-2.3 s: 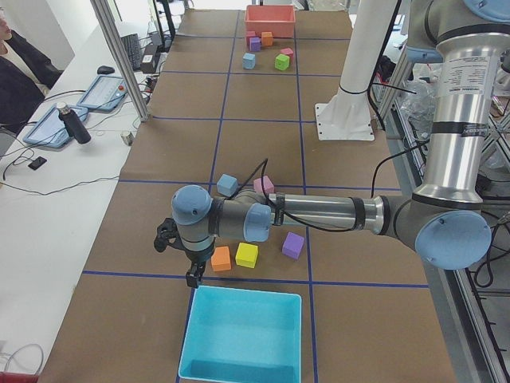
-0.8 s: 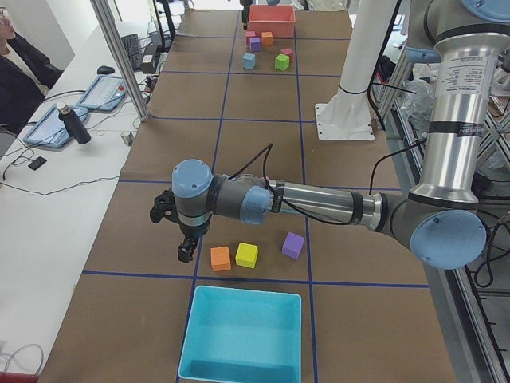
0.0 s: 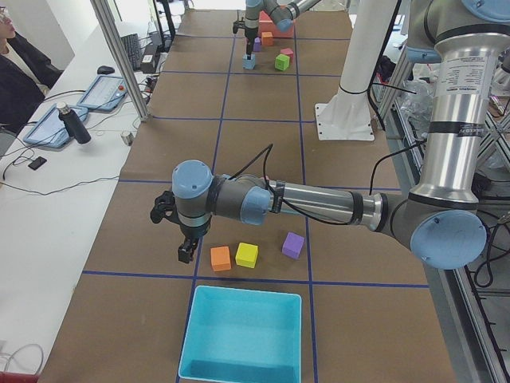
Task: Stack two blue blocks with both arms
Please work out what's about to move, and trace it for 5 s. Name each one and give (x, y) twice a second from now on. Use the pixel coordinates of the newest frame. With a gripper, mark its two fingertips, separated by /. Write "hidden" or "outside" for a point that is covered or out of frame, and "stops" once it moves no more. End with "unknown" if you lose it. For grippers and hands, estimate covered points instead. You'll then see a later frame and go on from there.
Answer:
light blue block: (249, 61) (248, 61) (248, 63) (248, 79) (247, 96) (247, 110) (250, 113) stops
robot's left gripper: (190, 258)/(203, 232) (190, 258)/(203, 232) (190, 259)/(203, 233) (190, 260)/(204, 234) (191, 261)/(204, 235) (191, 262)/(204, 235) (191, 262)/(204, 236) (191, 262)/(204, 236) (191, 262)/(204, 236) (180, 242)/(194, 218) (178, 213)/(195, 194)
robot's right gripper: (249, 60)/(251, 52) (249, 66)/(251, 57) (249, 66)/(250, 61) (243, 75)/(243, 70) (243, 101)/(244, 96) (248, 118)/(249, 111) (252, 121)/(252, 114) (252, 121)/(253, 114) (251, 120)/(252, 109) (239, 101)/(241, 91) (227, 66)/(227, 57)

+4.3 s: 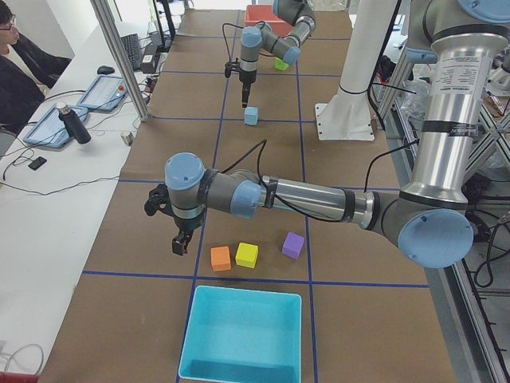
light blue block: hidden hidden hidden (227, 185) (227, 185) (227, 185) (227, 186) (226, 188) (227, 176) (231, 157) (241, 135)
robot's left gripper: (185, 252)/(198, 227) (175, 223)/(191, 201) (186, 196)/(201, 178) (201, 179)/(213, 162) (210, 180)/(222, 165) (215, 187)/(226, 172) (218, 191)/(228, 176) (217, 197)/(227, 182) (221, 190)/(227, 180) (223, 156)/(226, 146) (234, 123)/(235, 115)
robot's right gripper: (244, 109)/(246, 98) (228, 79)/(230, 70) (232, 38)/(231, 30) (252, 10)/(249, 2) (262, 6)/outside stops

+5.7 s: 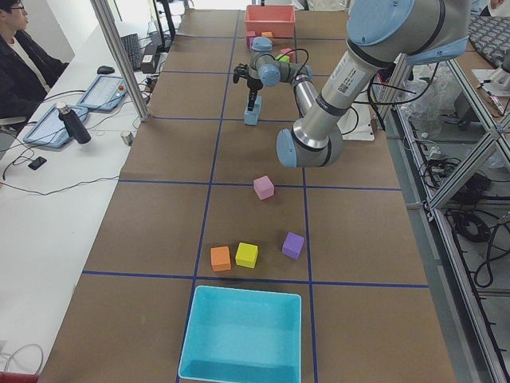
robot's left gripper: (250, 111)/(251, 104) (250, 109)/(252, 102) (248, 110)/(250, 103) (245, 110)/(247, 103) (245, 112)/(246, 105) (245, 111)/(247, 104) (246, 112)/(248, 105) (246, 113)/(248, 106) (246, 111)/(248, 101) (240, 105)/(243, 92) (224, 124)/(230, 110)

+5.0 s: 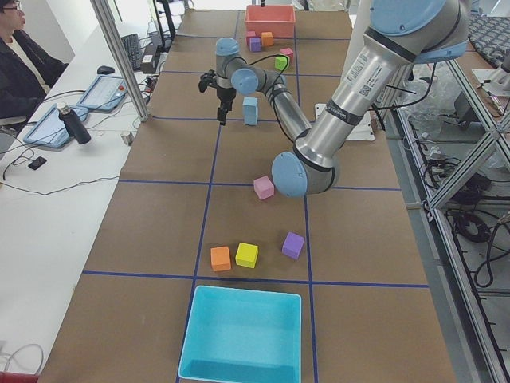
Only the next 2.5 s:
robot's left gripper: (223, 125)/(229, 112) (201, 175)/(212, 159) (196, 245)/(210, 223) (199, 269)/(211, 242) (196, 267)/(209, 240) (200, 271)/(213, 244)

